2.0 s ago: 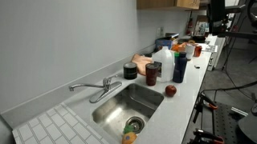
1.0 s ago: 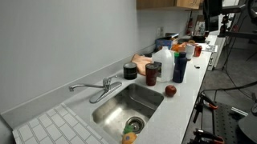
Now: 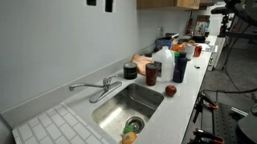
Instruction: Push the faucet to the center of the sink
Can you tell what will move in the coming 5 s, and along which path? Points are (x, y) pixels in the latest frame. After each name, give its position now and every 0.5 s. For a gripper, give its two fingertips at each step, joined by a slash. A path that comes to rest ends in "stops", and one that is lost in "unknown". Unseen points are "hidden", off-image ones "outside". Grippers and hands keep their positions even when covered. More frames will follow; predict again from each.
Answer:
gripper: (108, 12)/(92, 6) (84, 44)/(64, 48) (80, 51)/(59, 55) (80, 59)/(59, 64) (83, 69)/(65, 74) (84, 75)/(67, 79) (81, 78)/(63, 83) (77, 82)/(60, 87) (78, 83)/(59, 88) (80, 85)/(61, 88) (83, 88)/(65, 90)

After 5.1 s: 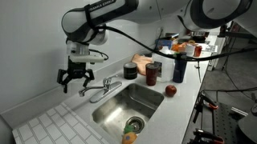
chrome faucet spout: (92, 89) (93, 89) (92, 89) (92, 89) (92, 89) (93, 89) (101, 89) (111, 87) (117, 85) stops
gripper: (85, 89)/(67, 92) (92, 94)/(73, 99) (84, 91)/(63, 96) (76, 78)/(55, 82) (80, 86)/(61, 91) (83, 91)/(64, 97) (91, 92)/(74, 98) (107, 91)/(92, 98) (122, 91)/(108, 99) (139, 96)/(126, 103) (144, 98)/(131, 105)

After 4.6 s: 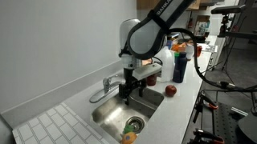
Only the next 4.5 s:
gripper: (140, 96)/(128, 104) (145, 97)/(132, 105) (148, 87)/(135, 94) (143, 79)/(130, 85) (137, 75)/(124, 80) (134, 73)/(120, 76) stops

